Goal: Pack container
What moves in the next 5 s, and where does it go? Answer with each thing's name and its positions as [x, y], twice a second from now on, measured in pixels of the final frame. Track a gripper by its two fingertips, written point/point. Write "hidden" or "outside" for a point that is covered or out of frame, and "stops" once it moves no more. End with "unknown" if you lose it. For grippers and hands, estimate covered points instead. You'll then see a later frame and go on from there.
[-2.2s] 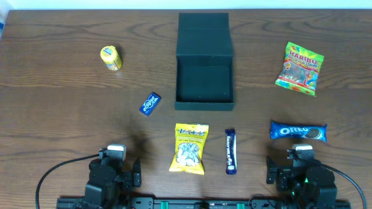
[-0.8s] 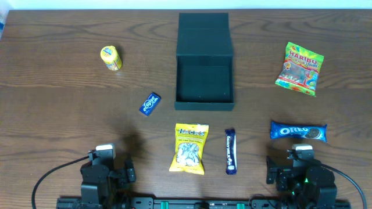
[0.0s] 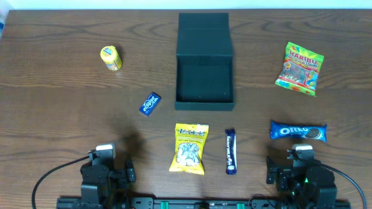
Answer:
right gripper: [270, 170]/[307, 171] [275, 161]/[312, 163] [279, 152]/[317, 154] [281, 119]/[321, 122] [282, 70]/[323, 75] [302, 57]/[337, 71] [299, 55]/[328, 68] [294, 56]/[320, 67] [290, 57]/[312, 67] [292, 58]/[309, 66] [295, 60]/[305, 65]

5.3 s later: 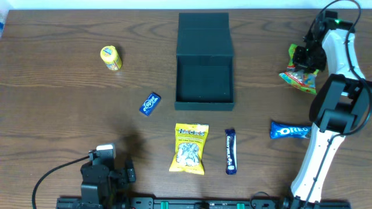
green Haribo candy bag: [302, 69] [301, 61] [265, 56] [220, 61] [211, 70] [212, 75] [213, 77] [215, 80] stops
right gripper: [296, 60]/[303, 64] [295, 53]/[302, 56] [260, 50]/[267, 51] [214, 55]/[222, 56] [204, 64]/[211, 64] [203, 69]/[211, 69] [205, 72]/[213, 71] [207, 74]/[214, 73] [208, 72]/[230, 67] [246, 89]/[280, 75] [278, 111]/[311, 99]

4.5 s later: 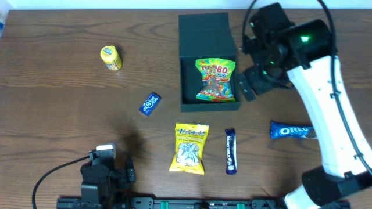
right gripper: [246, 89]/[280, 75] [278, 111]/[311, 99] [283, 114]/[301, 124] [282, 114]/[300, 125] [282, 114]/[300, 124] [282, 116]/[300, 126] [286, 122]/[302, 134] [304, 123]/[308, 144] [310, 120]/[309, 145] [308, 119]/[306, 142] [306, 118]/[303, 140]

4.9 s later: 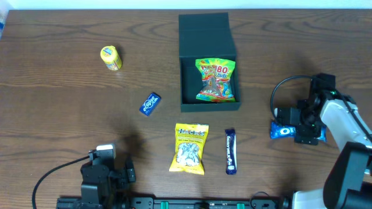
blue Oreo pack: [298, 131] [298, 131] [298, 130] [298, 130] [299, 130] [300, 130] [284, 129] [252, 116] [224, 109] [203, 88] [191, 79]
right gripper: [306, 118]/[303, 140] [306, 120]/[303, 139] [305, 122]/[303, 137] [305, 124]/[303, 136] [305, 124]/[303, 136] [307, 126]/[304, 138] [290, 128]/[289, 138] [252, 123]/[260, 117] [223, 115]/[235, 109] [199, 91]/[211, 90] [186, 76]/[198, 75]

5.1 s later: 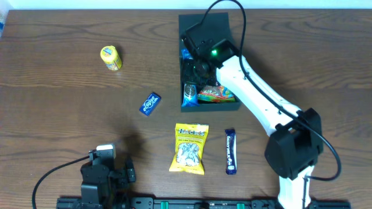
blue Oreo pack: [189, 78] [192, 79] [191, 83] [198, 76] [194, 82] [190, 83] [188, 83] [188, 83] [187, 86] stops
right gripper: [184, 73]/[196, 73] [186, 75]/[198, 74] [186, 78]/[198, 77] [193, 71]/[204, 70] [189, 78]/[200, 77] [185, 79]/[196, 78] [184, 78]/[195, 77] [183, 78]/[196, 78] [184, 73]/[204, 76] [189, 62]/[219, 63] [187, 97]/[217, 90]

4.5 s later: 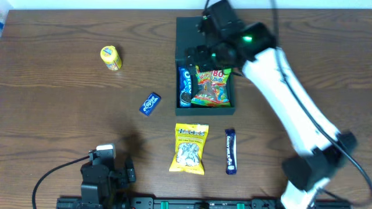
right gripper: [189, 62]/[219, 63] [187, 97]/[217, 90] [184, 132]/[214, 118] [184, 138]/[215, 130] [185, 137]/[217, 138] [181, 137]/[213, 143] [177, 138]/[208, 149] [174, 141]/[206, 153] [177, 145]/[202, 155] [181, 147]/[198, 154] [183, 148]/[194, 153]

